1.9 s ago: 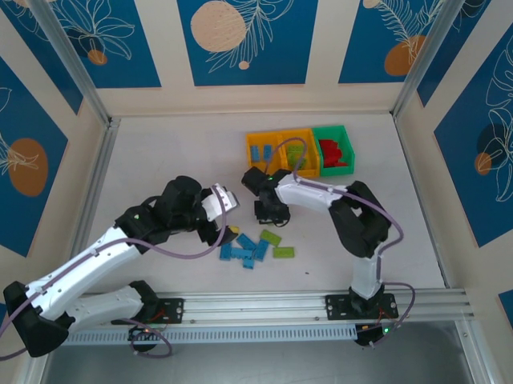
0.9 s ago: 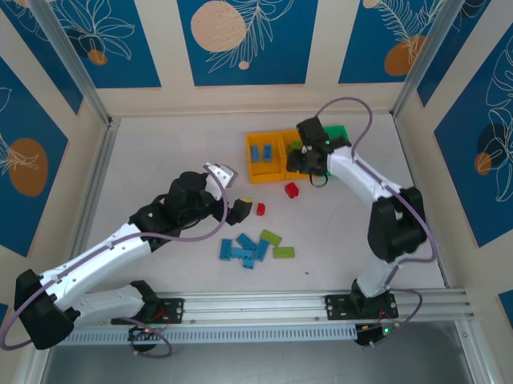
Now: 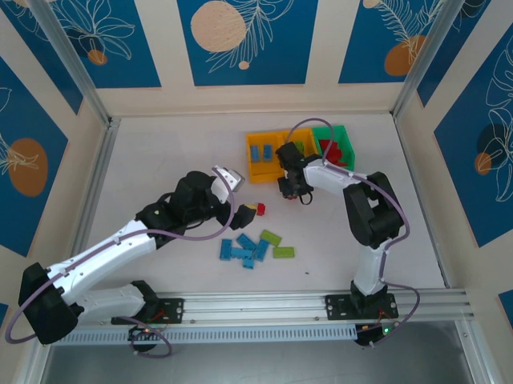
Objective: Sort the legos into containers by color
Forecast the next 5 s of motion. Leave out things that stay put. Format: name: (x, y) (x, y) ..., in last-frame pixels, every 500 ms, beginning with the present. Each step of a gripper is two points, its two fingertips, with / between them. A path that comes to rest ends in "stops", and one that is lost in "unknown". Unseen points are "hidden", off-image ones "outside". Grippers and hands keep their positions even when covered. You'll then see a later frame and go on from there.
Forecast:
square red lego brick: (292, 193) hidden (331, 147) (332, 145) (333, 144) (333, 144) (333, 144) hidden (333, 144) stops
small red lego brick: (261, 210) (261, 210) (261, 210) hidden hidden hidden hidden (288, 188) (294, 185) (298, 183) hidden
robot's left gripper: (232, 187)/(254, 207) (233, 186)/(256, 205) (230, 186)/(255, 199) (237, 203)/(260, 207) (251, 208)/(267, 211) (257, 214)/(265, 216) (265, 207)/(269, 208) (286, 192)/(288, 195) (291, 188)/(293, 191) (284, 176)/(300, 195) (255, 189)/(276, 208)
robot's right gripper: (289, 192)/(295, 190) (322, 152)/(329, 154) (329, 136)/(341, 141) (326, 156)/(339, 163) (323, 174)/(337, 181) (319, 176)/(332, 183) (310, 173)/(322, 181) (294, 174)/(307, 186) (288, 179)/(297, 188) (305, 168)/(311, 173) (332, 127)/(344, 137)

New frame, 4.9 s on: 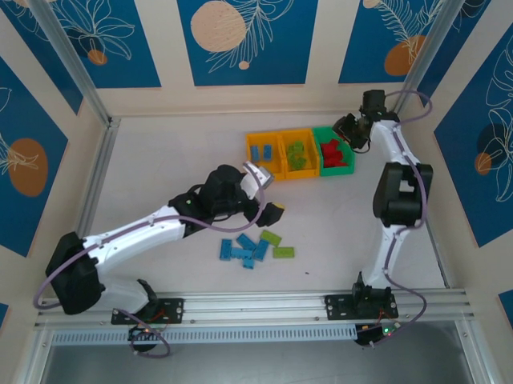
long blue lego brick: (225, 250) (225, 250) (225, 250) (225, 250) (237, 223) (252, 190) (265, 163) stops
long blue lego brick: (246, 242) (246, 242) (246, 242) (246, 242) (246, 242) (246, 242) (246, 242) (246, 243) (245, 243) hidden (259, 152)
long blue lego brick: (241, 254) (241, 254) (241, 254) (241, 254) (241, 254) (241, 254) (241, 254) (241, 254) (241, 256) (241, 261) (241, 265)
robot's left gripper: (263, 186)/(282, 208) (219, 215)/(246, 217) (216, 239)/(233, 238) (218, 245)/(230, 244) (232, 213)/(241, 212) (260, 142)/(272, 141) (238, 140)/(252, 139) (200, 194)/(216, 216) (198, 222)/(207, 256) (200, 220)/(210, 253) (212, 218)/(226, 245)
robot's right gripper: (335, 131)/(344, 139) (330, 137)/(344, 149) (327, 161)/(342, 172) (320, 161)/(336, 171) (315, 155)/(331, 165) (317, 157)/(334, 166) (293, 188)/(313, 191) (248, 242)/(266, 234) (239, 245)/(252, 237) (248, 233)/(255, 230) (268, 150)/(276, 149)

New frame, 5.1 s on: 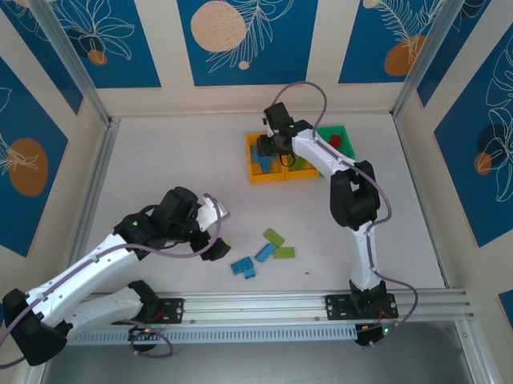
long blue lego brick: (259, 152) (258, 162) (257, 166) stops
long blue lego brick: (241, 265) (241, 265) (242, 265) (243, 265) (240, 254) (248, 222) (267, 152) hidden (261, 150) stops
long green lego brick: (274, 238) (274, 238) (274, 238) (274, 238) (274, 238) (274, 238) (274, 238) (274, 238) (274, 238) (274, 238) (290, 210)
robot's left gripper: (213, 220)/(228, 244) (224, 237)/(237, 248) (229, 255)/(240, 265) (230, 262)/(240, 273) (232, 255)/(238, 262) (242, 224)/(248, 229) (259, 146)/(271, 151) (243, 143)/(256, 148) (212, 194)/(224, 219) (209, 214)/(219, 245) (219, 214)/(228, 244)
robot's right gripper: (262, 149)/(274, 148) (275, 146)/(293, 146) (289, 170)/(309, 170) (289, 170)/(309, 170) (289, 170)/(309, 170) (293, 165)/(313, 167) (304, 166)/(324, 171) (285, 203)/(306, 203) (267, 237)/(287, 231) (267, 238)/(279, 234) (286, 206)/(294, 205)

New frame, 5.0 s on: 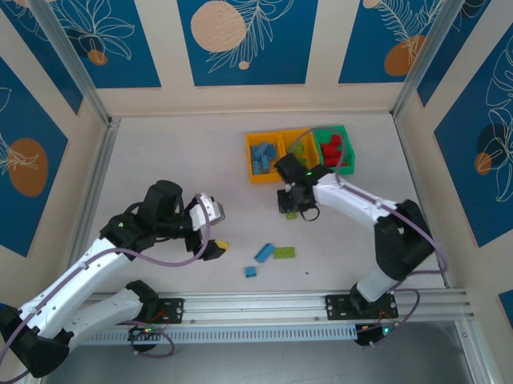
long blue lego brick: (265, 252) (265, 252) (265, 252) (263, 251) (261, 251) (260, 250) (260, 250) (260, 250) (260, 250) (262, 238) (268, 192)
long green lego brick: (290, 210) (294, 167) (296, 151) (296, 152) (296, 152) (296, 152) (296, 152) hidden (296, 152) stops
long green lego brick: (284, 253) (284, 253) (284, 253) hidden hidden hidden hidden hidden (297, 150) stops
robot's left gripper: (219, 214)/(228, 244) (218, 202)/(235, 227) (220, 201)/(237, 226) (224, 201)/(240, 227) (226, 202)/(242, 227) (227, 202)/(243, 228) (229, 202)/(245, 228) (238, 207)/(256, 230) (248, 233)/(269, 250) (261, 244)/(268, 249) (269, 167)/(275, 170)
robot's right gripper: (286, 207)/(294, 206) (290, 135)/(305, 136) (295, 167)/(315, 168) (285, 250)/(310, 247) (272, 256)/(297, 252) (279, 255)/(297, 252) (295, 187)/(312, 191) (286, 145)/(307, 150) (308, 171)/(331, 180) (313, 185)/(336, 194) (308, 186)/(332, 196)

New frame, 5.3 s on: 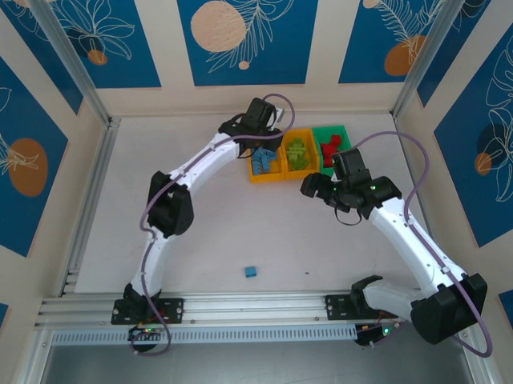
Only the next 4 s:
long blue lego brick: (271, 150) (272, 162) (271, 162) (271, 162) (271, 162) hidden hidden (271, 162) (271, 162)
small blue lego brick: (251, 272) (251, 272) (251, 272) (251, 271) (251, 271) hidden hidden (263, 159) (263, 159)
robot's left gripper: (271, 136)/(278, 139) (259, 137)/(271, 141) (203, 168)/(217, 179) (179, 195)/(199, 220) (182, 196)/(202, 222) (187, 203)/(205, 234) (195, 200)/(214, 227) (168, 200)/(197, 212) (147, 200)/(176, 203)
robot's right gripper: (307, 188)/(330, 197) (296, 199)/(321, 204) (255, 257)/(280, 246) (241, 277)/(260, 262) (251, 274)/(262, 266) (262, 258)/(270, 255) (262, 163)/(271, 163) (265, 148)/(285, 146) (323, 186)/(348, 186)

